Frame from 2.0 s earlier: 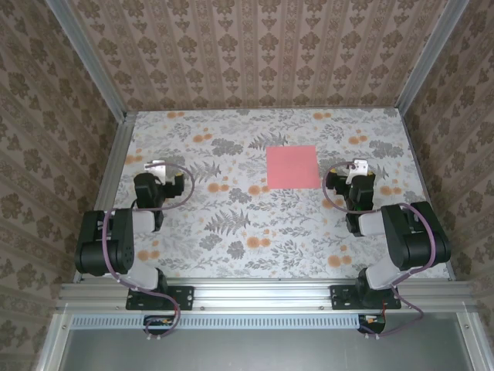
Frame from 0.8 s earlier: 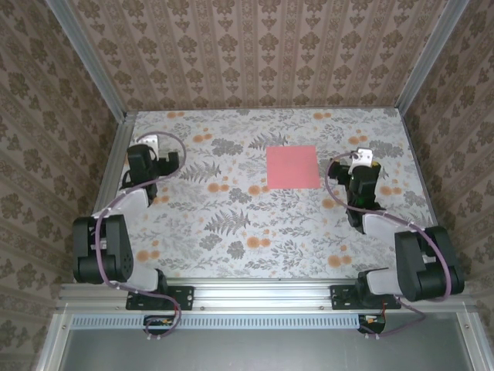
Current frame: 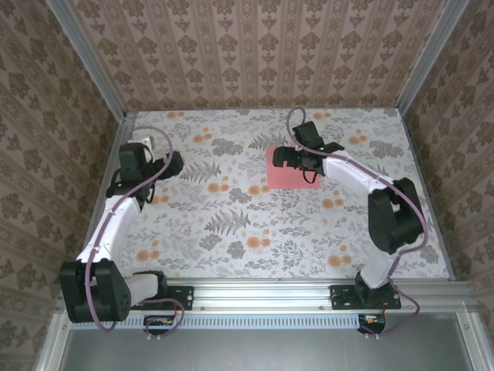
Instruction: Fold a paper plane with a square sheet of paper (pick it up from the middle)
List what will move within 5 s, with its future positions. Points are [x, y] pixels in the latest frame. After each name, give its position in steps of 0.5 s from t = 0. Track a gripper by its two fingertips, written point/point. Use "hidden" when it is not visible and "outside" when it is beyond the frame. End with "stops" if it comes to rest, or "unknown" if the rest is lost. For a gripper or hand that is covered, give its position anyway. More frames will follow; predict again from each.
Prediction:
pink square paper sheet: [293, 166] [293, 166] [289, 177] [283, 191] [281, 197] [281, 197] [281, 197] [276, 196] [246, 195] [259, 194] [266, 195]
robot's left gripper: [149, 165]/[175, 158] [152, 172]/[177, 164] [155, 173]/[180, 165] [155, 172]/[179, 164] [155, 173]/[180, 165] [156, 175]/[180, 166] [157, 175]/[181, 166] [162, 176]/[185, 167] [200, 185]/[217, 179] [224, 189]/[237, 184] [241, 188]/[253, 185]
robot's right gripper: [279, 159]/[304, 162] [266, 167]/[290, 169] [263, 184]/[288, 185] [260, 188]/[287, 186] [266, 196]/[291, 191] [267, 201]/[292, 197] [268, 201]/[291, 197] [269, 200]/[280, 199] [246, 195]/[250, 197] [259, 195]/[263, 198] [266, 198]/[271, 201]

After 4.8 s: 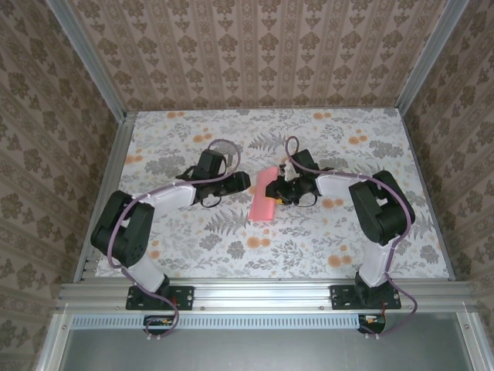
robot's left gripper: [234, 186]/[248, 183] [253, 189]/[259, 187] [263, 196]/[264, 195] [263, 199]/[264, 199] [263, 199]/[265, 199] [252, 190]/[260, 187] [250, 193]/[257, 190] [252, 193]/[259, 190] [255, 193]/[261, 190] [258, 192]/[263, 190] [260, 194]/[264, 193]
robot's right gripper: [264, 197]/[269, 199] [269, 200]/[274, 203] [271, 201]/[275, 203] [270, 199]/[277, 203] [273, 200]/[281, 203] stops

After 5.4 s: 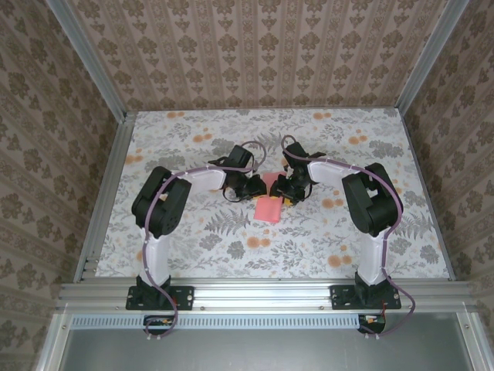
robot's right gripper: [273, 199]/[282, 203] [272, 199]/[282, 203] [279, 192]/[291, 197] [270, 193]/[273, 194] [272, 200]/[275, 201] [274, 202]/[278, 204] [278, 213]/[279, 213] [278, 219]/[279, 219] [274, 188]/[276, 188] [277, 188]/[278, 188] [278, 176]/[279, 177]

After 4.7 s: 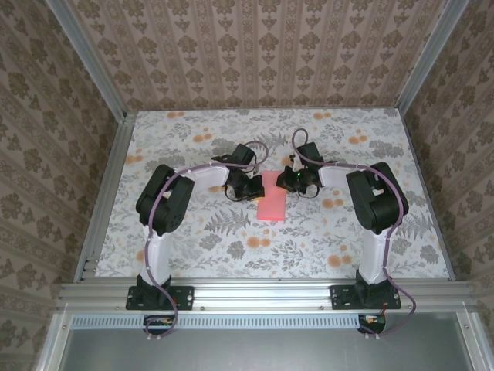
pink square paper sheet: [272, 196] [272, 196] [272, 196] [272, 196] [272, 196] [272, 196] [264, 199] [258, 202] stops
robot's left gripper: [261, 198]/[262, 198] [261, 198]/[262, 198] [261, 198]/[262, 198] [262, 198]/[262, 198] [262, 198]/[262, 198] [261, 198]/[262, 197] [253, 189]/[254, 188] stops
robot's right gripper: [277, 185]/[278, 186] [279, 177]/[281, 178] [281, 176]/[282, 176] [283, 168]/[285, 169] [286, 177]/[290, 179] [278, 197]/[280, 198] [271, 200]/[273, 200] [264, 203]/[266, 203] [264, 203]/[266, 204] [268, 215]/[270, 215] [275, 227]/[277, 228]

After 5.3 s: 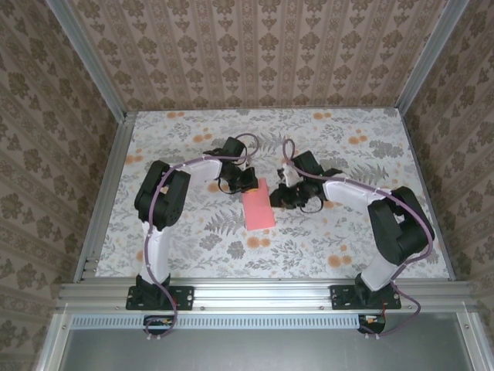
pink square paper sheet: [258, 203] [258, 204] [263, 201] [267, 199] stops
robot's left gripper: [255, 189]/[256, 189] [246, 184]/[247, 183] [254, 193]/[257, 191] [268, 206]/[271, 206] [271, 212]/[271, 212] [269, 217]/[269, 216] stops
robot's right gripper: [269, 206]/[272, 206] [256, 182]/[258, 183] [263, 183]/[265, 184] [287, 185]/[290, 187] [280, 197]/[281, 198] [275, 206]/[276, 206] [275, 205]/[275, 205] [277, 196]/[277, 196] [281, 184]/[282, 185] [284, 176]/[285, 177] [291, 171]/[295, 172]

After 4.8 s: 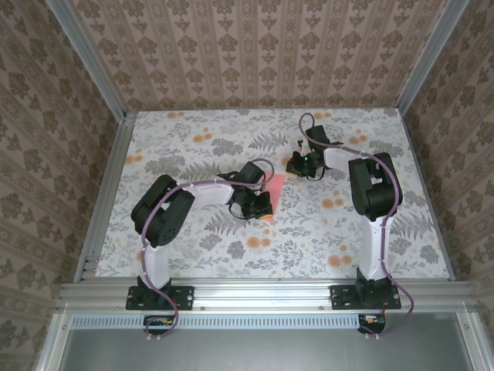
robot's left gripper: [270, 216]/[270, 216] [261, 200]/[268, 198] [231, 200]/[243, 194] [240, 211]/[253, 205] [244, 213]/[258, 206] [247, 214]/[260, 208] [250, 209]/[262, 203] [253, 200]/[263, 194] [249, 211]/[253, 208] [251, 208]/[252, 207] [252, 203]/[261, 200]
robot's right gripper: [288, 171]/[289, 172] [289, 178]/[298, 181] [270, 193]/[279, 195] [269, 193]/[279, 194] stops

